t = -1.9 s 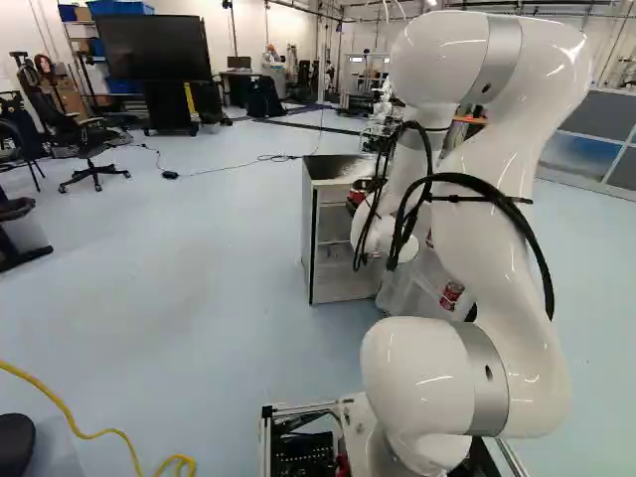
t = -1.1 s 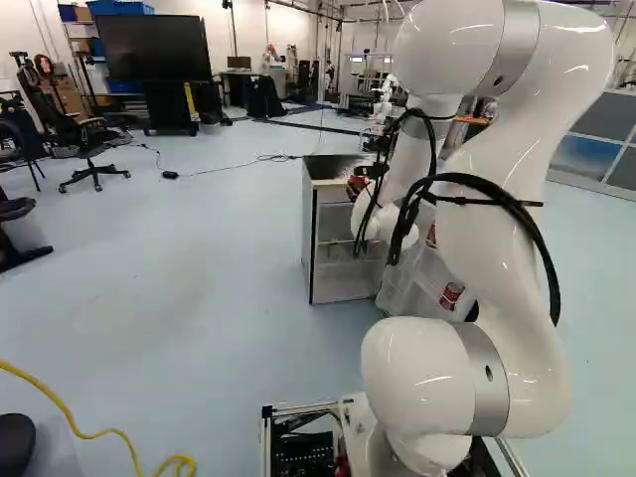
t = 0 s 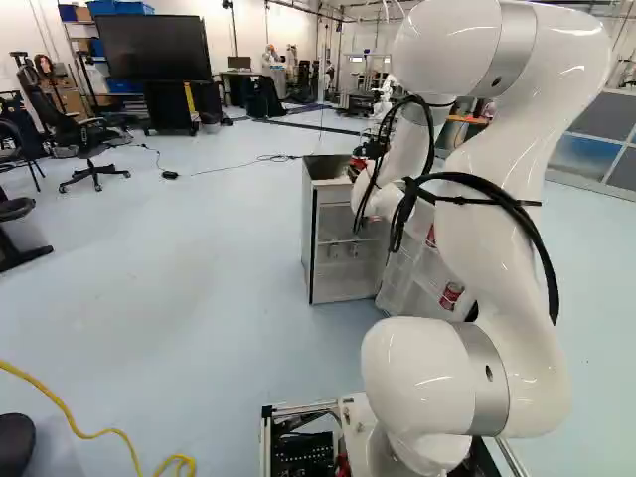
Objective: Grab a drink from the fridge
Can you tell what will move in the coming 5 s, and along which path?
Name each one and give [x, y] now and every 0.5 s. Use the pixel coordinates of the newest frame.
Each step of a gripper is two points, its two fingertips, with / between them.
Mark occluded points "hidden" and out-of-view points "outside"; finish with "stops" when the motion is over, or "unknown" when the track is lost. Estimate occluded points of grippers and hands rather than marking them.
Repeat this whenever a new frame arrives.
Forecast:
robot's right gripper: [350, 164]/[362, 164] [351, 163]/[362, 162] [350, 166]/[361, 166] [351, 164]/[361, 164] [344, 165]/[370, 164] [345, 161]/[377, 160] [361, 164]/[394, 166] [381, 172]/[416, 177] [402, 175]/[439, 183] [420, 176]/[458, 187] [433, 181]/[472, 195]

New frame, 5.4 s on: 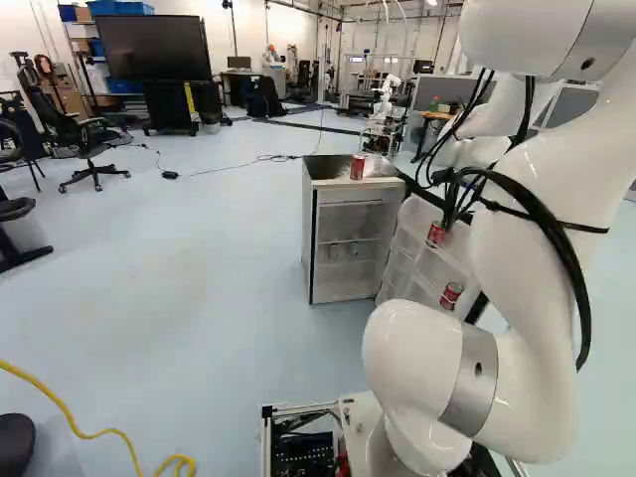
black mini fridge door: [433, 266] [433, 266] [433, 266] [433, 266] [433, 266] [433, 266] [433, 266] [433, 266] [425, 268] [410, 270] [393, 271]
robot's right gripper: [439, 186]/[478, 201] [443, 191]/[483, 206] [448, 194]/[488, 210] [451, 199]/[491, 216] [458, 198]/[497, 215] [462, 201]/[501, 219] [463, 210]/[500, 227] [458, 218]/[496, 236] [454, 225]/[493, 244] [450, 231]/[490, 252] [444, 236]/[485, 258]

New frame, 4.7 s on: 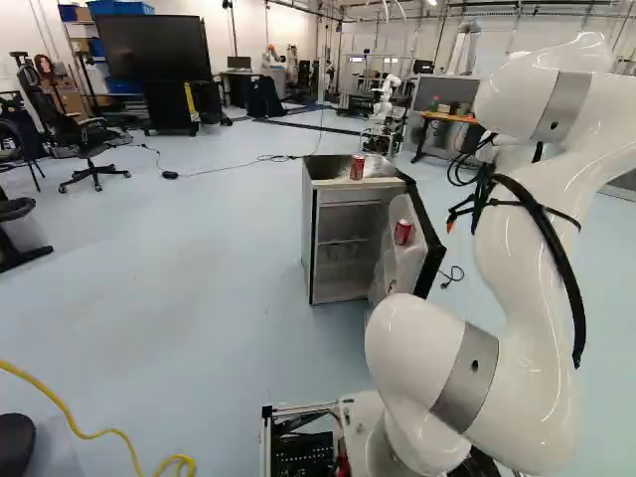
black mini fridge door: [404, 271] [385, 271] [374, 268] [368, 264] [364, 259] [362, 255] [361, 252] stops
robot's right gripper: [448, 234]/[489, 255] [441, 239]/[483, 260] [439, 248]/[485, 266] [440, 255]/[488, 265] [436, 255]/[482, 258] [425, 252]/[469, 249] [415, 247]/[456, 240] [398, 241]/[435, 230] [376, 240]/[409, 227] [356, 233]/[387, 218] [340, 227]/[371, 214]

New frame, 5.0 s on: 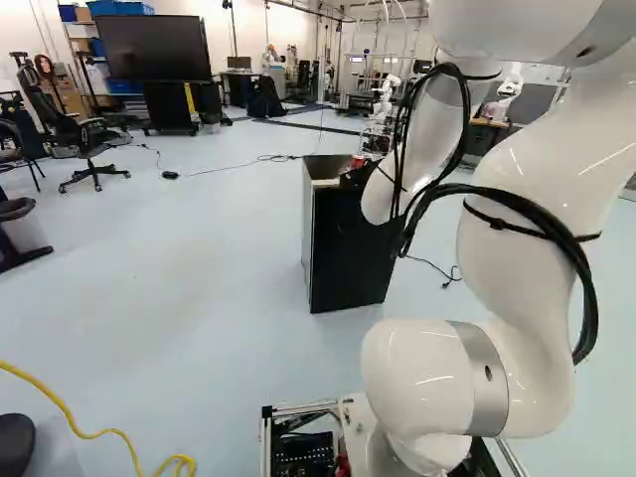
robot's right gripper: [340, 227]/[371, 214] [335, 225]/[366, 216] [336, 220]/[368, 215] [336, 216]/[369, 213] [335, 213]/[367, 210] [334, 211]/[366, 208] stops

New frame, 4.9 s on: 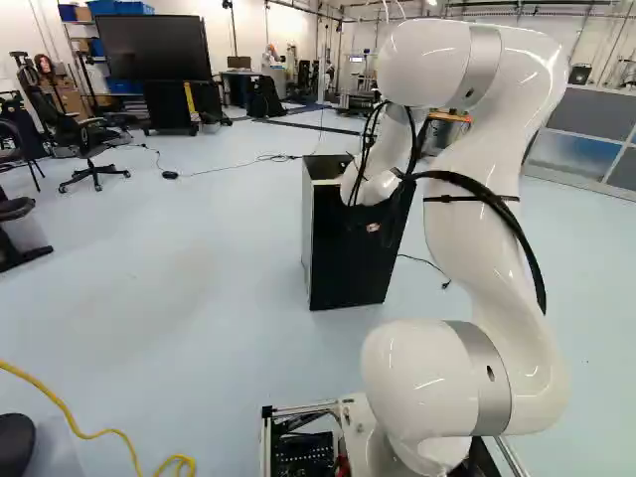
red soda can: hidden hidden hidden hidden [357, 167] [357, 167] [357, 166] [356, 164] [356, 161] [356, 157] [356, 153]
robot's right gripper: [333, 207]/[363, 203] [334, 211]/[365, 208] [333, 201]/[365, 199] [332, 181]/[365, 180] [335, 171]/[368, 171] [341, 168]/[372, 168] [341, 164]/[371, 164] [347, 160]/[361, 160] [349, 152]/[361, 152] [350, 143]/[362, 143] [350, 141]/[362, 141]

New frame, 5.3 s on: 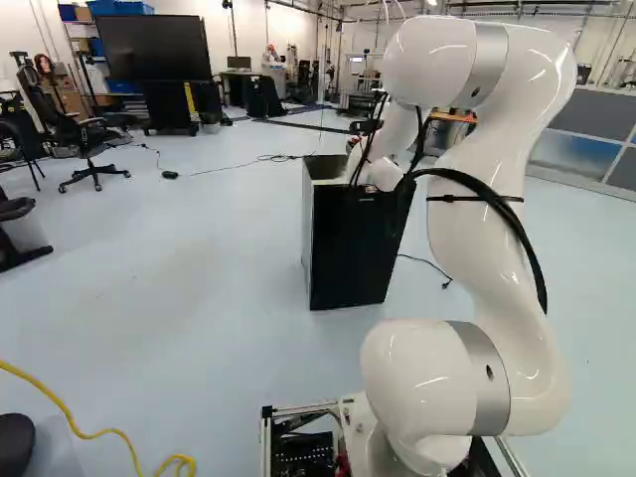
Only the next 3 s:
red soda can: [356, 151] [354, 154] [353, 160] [352, 174] [351, 193] [353, 211] [354, 220]
robot's right gripper: [349, 142]/[361, 142] [347, 144]/[360, 144] [344, 151]/[357, 151] [341, 166]/[355, 166] [340, 185]/[355, 185] [340, 201]/[356, 200] [341, 210]/[357, 210]

